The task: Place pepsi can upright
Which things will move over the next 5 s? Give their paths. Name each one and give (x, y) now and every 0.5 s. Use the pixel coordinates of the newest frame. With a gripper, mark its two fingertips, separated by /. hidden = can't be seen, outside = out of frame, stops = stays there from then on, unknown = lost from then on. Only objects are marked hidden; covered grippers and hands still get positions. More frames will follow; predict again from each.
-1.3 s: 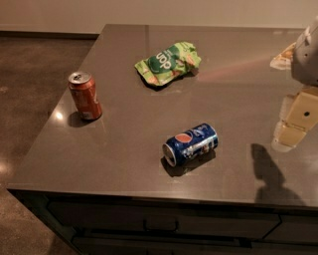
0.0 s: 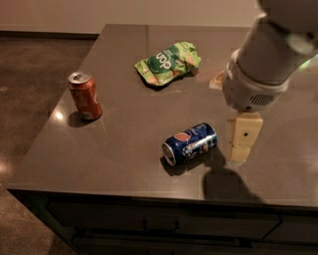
blue pepsi can: (190, 144) (190, 144) (190, 144) (190, 144) (190, 144) (192, 143) (195, 141) (199, 134) (203, 123) (205, 115) (203, 110)
robot gripper: (236, 164)/(211, 85) (221, 176)/(189, 102) (215, 181)/(175, 112) (214, 183)/(170, 118) (213, 186)/(167, 122) (206, 175)/(172, 123) (198, 165)/(177, 125) (194, 153)/(182, 120) (195, 139)/(188, 106) (193, 127)/(192, 97) (190, 119)/(192, 94)

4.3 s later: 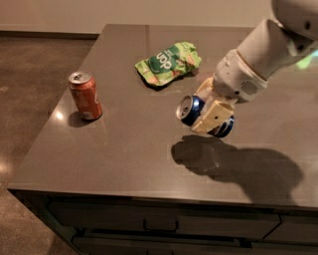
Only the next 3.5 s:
blue pepsi can: (205, 117) (204, 112) (202, 107) (200, 105) (199, 106) (198, 108) stops
robot gripper: (194, 129)/(192, 99) (191, 122)/(192, 95) (188, 114)/(191, 91) (186, 109)/(191, 90) (187, 111)/(192, 93) (187, 112)/(193, 96) (187, 114)/(193, 97) (187, 115)/(193, 98)

